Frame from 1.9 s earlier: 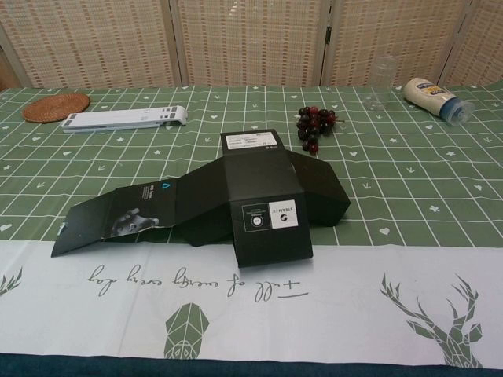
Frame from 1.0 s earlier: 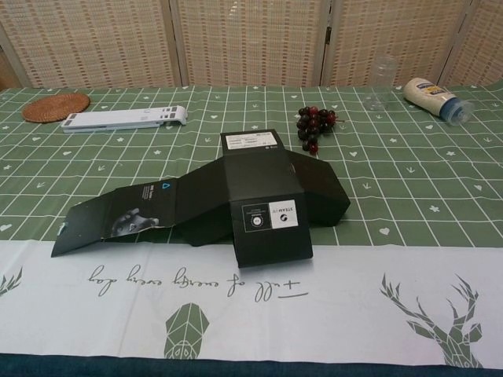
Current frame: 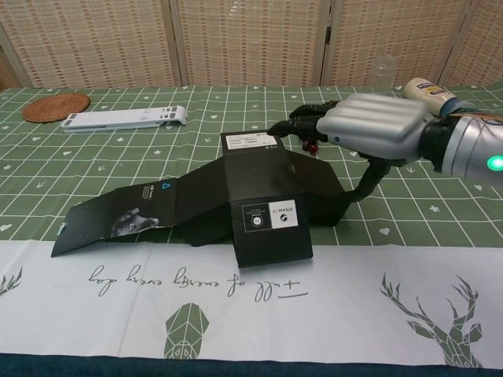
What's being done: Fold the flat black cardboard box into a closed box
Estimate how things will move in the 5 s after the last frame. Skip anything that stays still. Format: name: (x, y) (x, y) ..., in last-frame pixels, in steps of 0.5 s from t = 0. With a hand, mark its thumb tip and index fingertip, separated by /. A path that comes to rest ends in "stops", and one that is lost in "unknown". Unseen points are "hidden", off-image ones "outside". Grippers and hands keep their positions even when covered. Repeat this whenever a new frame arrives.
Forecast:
black cardboard box: (226, 201) (226, 201) (211, 197) (216, 184) (215, 148) (230, 141) (257, 158) (241, 188) (236, 215) stops
right robot hand: (338, 199)/(268, 132) (309, 205)/(239, 157) (278, 198)/(222, 173) (259, 167)/(219, 150) (293, 85)/(261, 60) (340, 82)/(315, 61) (328, 113)/(307, 101) (301, 140)/(281, 126) (287, 133)/(281, 107) (344, 153)/(320, 103) (369, 200)/(322, 125)

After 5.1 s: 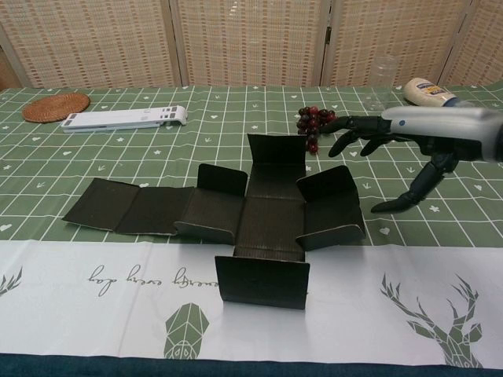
black cardboard box: (236, 219) (218, 216) (191, 204) (174, 196) (174, 196) (174, 196) (168, 211) (204, 227) (211, 230) (211, 230) (222, 236)
right robot hand: (372, 210)/(320, 130) (346, 224)/(291, 150) (311, 187)/(262, 123) (274, 167)/(228, 107) (258, 195)/(209, 146) (253, 221)/(228, 197) (277, 210)/(250, 189) (315, 160)/(298, 156) (303, 145)/(267, 126) (268, 198)/(241, 192) (267, 216)/(259, 215)

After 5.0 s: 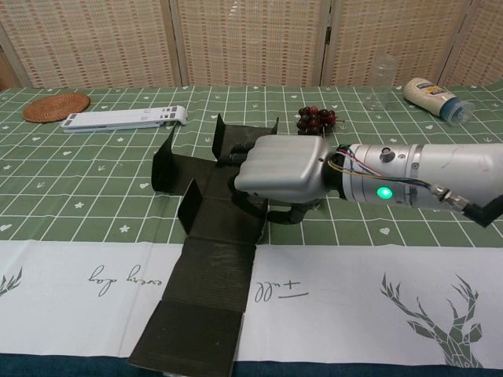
black cardboard box: (222, 236) (254, 224) (267, 220) (267, 220) (267, 220) (267, 220) (241, 227) (227, 233) (227, 233) (238, 230) (269, 208)
right robot hand: (267, 216)/(259, 215) (294, 183)/(260, 171) (347, 145)/(303, 109) (389, 134)/(358, 96) (352, 114)/(336, 86) (310, 123)/(298, 99) (242, 128)/(231, 102) (198, 148)/(181, 126) (187, 181)/(163, 176) (200, 207)/(169, 208) (242, 202)/(213, 203)

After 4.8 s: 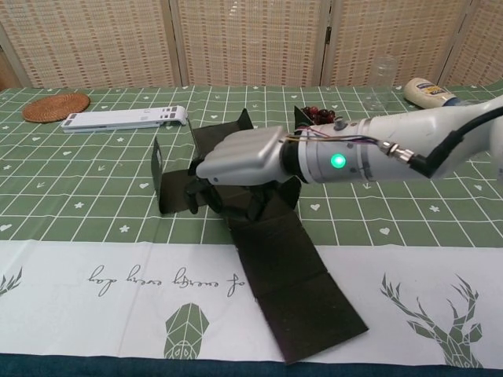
black cardboard box: (258, 221) (285, 189) (296, 176) (296, 176) (281, 182) (277, 188) (277, 188) (275, 188) (259, 192) (225, 212) (218, 216)
right robot hand: (223, 211)/(194, 212) (269, 188)/(240, 188) (266, 164)/(235, 159) (218, 167)/(194, 156) (149, 195)/(126, 180) (188, 163)/(155, 139) (270, 170)/(235, 138) (333, 179)/(297, 137) (317, 192)/(278, 142) (277, 173)/(242, 124) (225, 168)/(191, 128)

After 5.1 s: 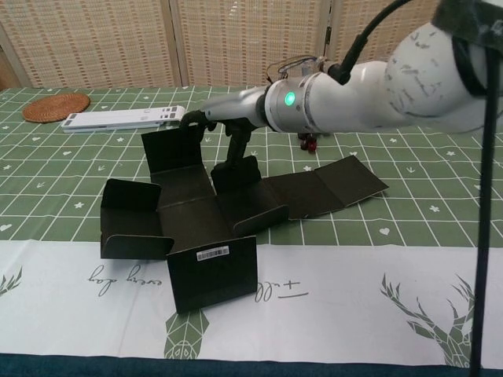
right robot hand: (215, 167)/(180, 130) (178, 171)/(152, 137) (179, 169)/(151, 135) (220, 145)/(186, 105) (315, 108)/(272, 59) (359, 107)/(317, 57) (372, 112)/(330, 62) (380, 118)/(336, 68) (384, 135)/(333, 78) (369, 173)/(307, 107) (333, 202)/(272, 146)
left robot hand: outside outside outside outside (27, 147)/(61, 112) (92, 166)/(140, 136) (125, 166)/(163, 145) (128, 157)/(161, 140) (107, 138)/(140, 112) (50, 124)/(84, 70) (8, 129)/(41, 66)

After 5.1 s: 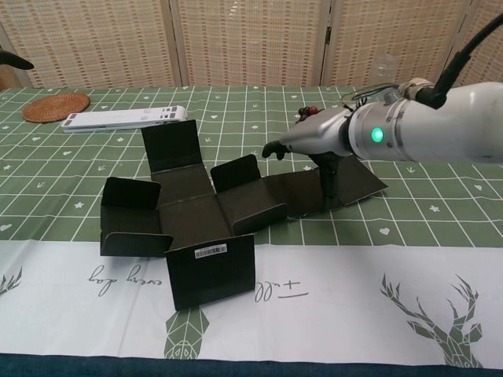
black cardboard box: (217, 214) (217, 214) (216, 214) (215, 214) (215, 213) (214, 210) (226, 205) (231, 204) (227, 205) (222, 204) (215, 198)
right robot hand: (324, 209)/(263, 156) (316, 216)/(264, 162) (309, 218)/(257, 165) (311, 220)/(257, 168) (313, 216)/(260, 168) (312, 208)/(261, 164) (320, 204)/(272, 159) (324, 204)/(276, 158) (319, 205)/(272, 159) (305, 202)/(256, 156) (288, 191)/(231, 148)
left robot hand: (0, 130)/(33, 67) (0, 133)/(15, 71) outside outside outside outside (8, 207)/(57, 126) (42, 213)/(86, 134) (92, 222)/(127, 142) (120, 222)/(145, 133) (136, 218)/(148, 123)

